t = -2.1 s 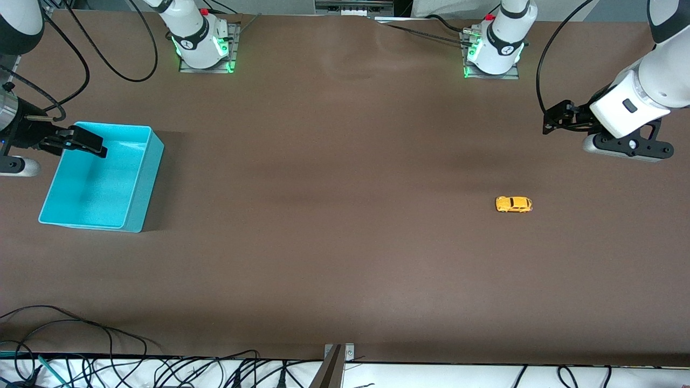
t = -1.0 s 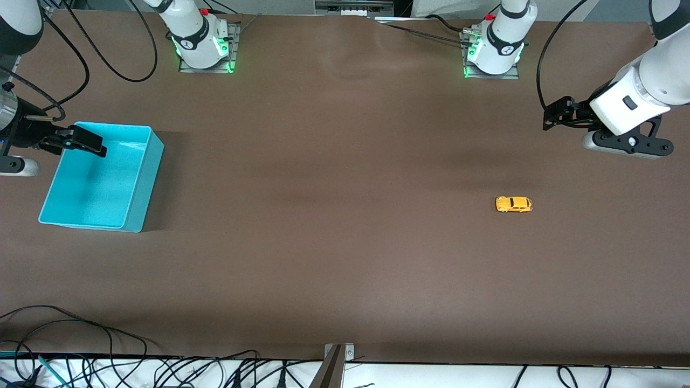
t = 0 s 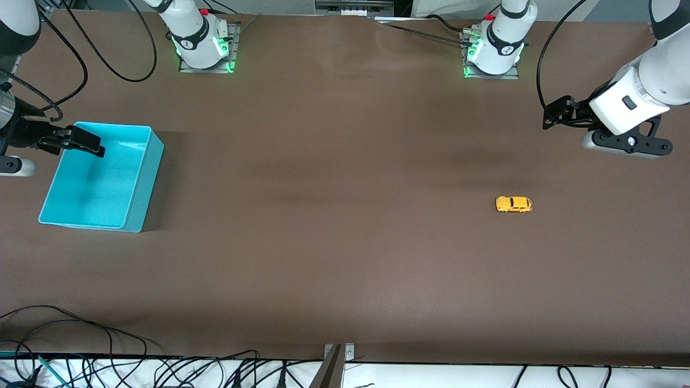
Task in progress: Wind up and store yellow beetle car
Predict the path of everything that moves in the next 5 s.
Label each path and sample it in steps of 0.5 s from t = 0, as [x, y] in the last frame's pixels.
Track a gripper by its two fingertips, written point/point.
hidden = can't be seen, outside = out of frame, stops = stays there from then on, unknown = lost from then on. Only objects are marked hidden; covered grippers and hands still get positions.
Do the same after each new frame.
robot's left gripper: [546, 124]/[587, 131] [546, 124]/[587, 131] [546, 124]/[587, 131] [546, 124]/[587, 130] [545, 123]/[586, 130] [542, 123]/[583, 131] [535, 152]/[570, 170] [531, 169]/[556, 196] [532, 179]/[545, 208] [526, 191]/[532, 218] [516, 192]/[520, 218]

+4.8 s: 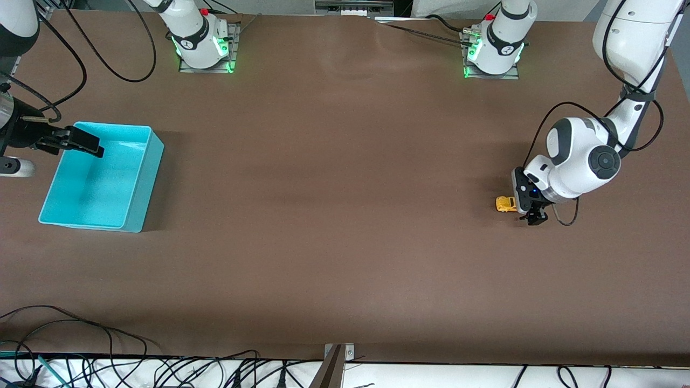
yellow beetle toy car: [513, 204] [513, 204] [515, 204] [517, 204] [544, 205] [571, 206] [578, 206] [578, 206] [571, 205] [536, 204] [410, 200]
robot's left gripper: [519, 191]/[524, 218] [515, 195]/[518, 216] [514, 200]/[516, 212] [517, 198]/[518, 211] [546, 199]/[548, 212] [578, 200]/[580, 213] [580, 201]/[581, 213] [580, 200]/[581, 213] [582, 201]/[584, 213] [579, 191]/[581, 217] [583, 192]/[584, 221]

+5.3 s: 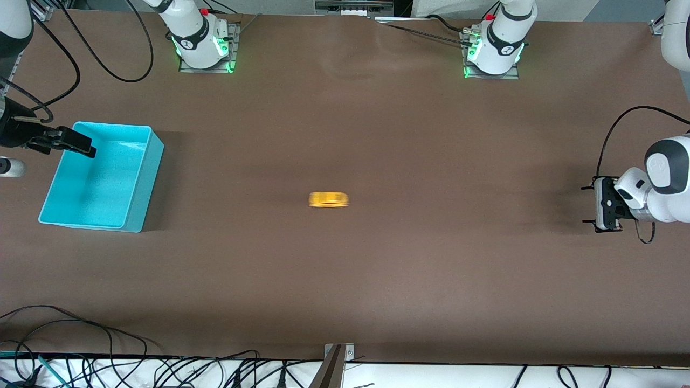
yellow beetle toy car: [329, 199] [170, 197] [176, 200] [178, 200] [178, 200] [178, 200] [178, 200] [178, 200] [169, 198] [119, 186] [105, 180]
robot's left gripper: [585, 190]/[587, 220] [589, 182]/[594, 213] [574, 174]/[586, 206] [553, 169]/[576, 198] [540, 153]/[576, 170] [551, 124]/[593, 131] [547, 120]/[589, 127] stops
robot's right gripper: [52, 150]/[92, 153] [53, 151]/[94, 153] [85, 169]/[123, 158] [120, 199]/[144, 173] [153, 211]/[162, 182] [167, 215]/[172, 187] [172, 214]/[177, 187] [174, 208]/[175, 194] [166, 206]/[169, 193] [114, 192]/[119, 178] [80, 181]/[88, 168]

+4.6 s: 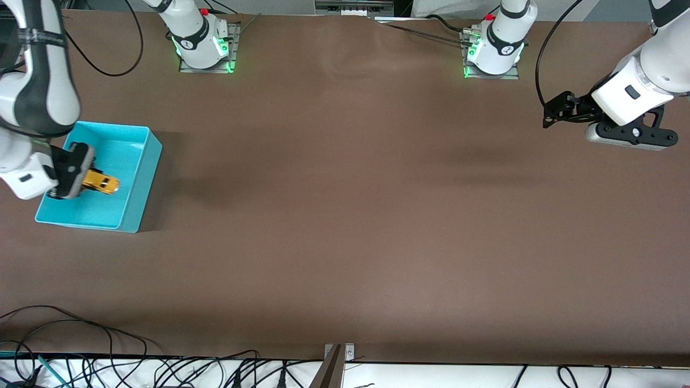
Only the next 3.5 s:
yellow beetle toy car: [100, 181] [107, 180] [114, 179] stops
robot's right gripper: [91, 187]/[97, 172] [91, 181]/[98, 169] [110, 184]/[116, 172] [109, 186]/[117, 169] [92, 197]/[107, 173] [52, 174]/[82, 157] [46, 155]/[87, 152] [42, 153]/[83, 152]

